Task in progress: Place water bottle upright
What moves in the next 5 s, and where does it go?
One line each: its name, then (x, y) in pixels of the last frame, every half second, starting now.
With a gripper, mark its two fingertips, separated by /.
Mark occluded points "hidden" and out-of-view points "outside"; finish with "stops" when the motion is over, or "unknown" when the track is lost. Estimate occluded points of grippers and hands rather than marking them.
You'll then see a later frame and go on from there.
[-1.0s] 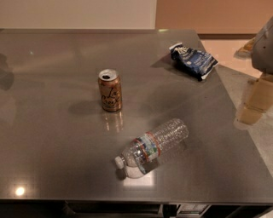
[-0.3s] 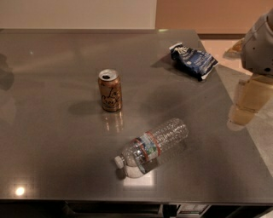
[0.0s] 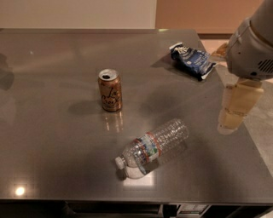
clear plastic water bottle: (154, 144) (153, 143) (154, 144) (153, 143) (153, 143) (154, 143) (154, 143) (154, 144) (155, 141) (151, 126) (146, 111)
robot gripper: (209, 59)/(225, 132) (185, 73)/(211, 146) (161, 89)/(195, 161) (145, 100)/(183, 170) (135, 110)/(175, 178) (129, 118)/(169, 182) (130, 123)/(163, 179) (137, 137)/(152, 164) (139, 132)/(152, 158) (134, 115)/(148, 140) (132, 96)/(142, 124)

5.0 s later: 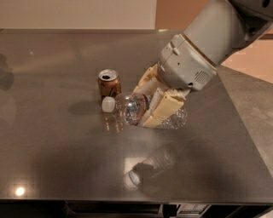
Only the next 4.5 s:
clear plastic water bottle: (146, 111) (145, 105) (148, 102) (154, 100) (159, 99) (160, 103) (162, 108) (163, 110) (163, 108) (163, 107)
robot gripper: (132, 96)/(142, 124) (135, 90)/(139, 118) (141, 85)/(139, 112) (150, 83)/(145, 108) (159, 81)/(151, 105) (160, 87)/(153, 109) (162, 93)/(155, 114) (164, 96)/(156, 116) (165, 95)/(157, 115) (165, 93)/(157, 116)

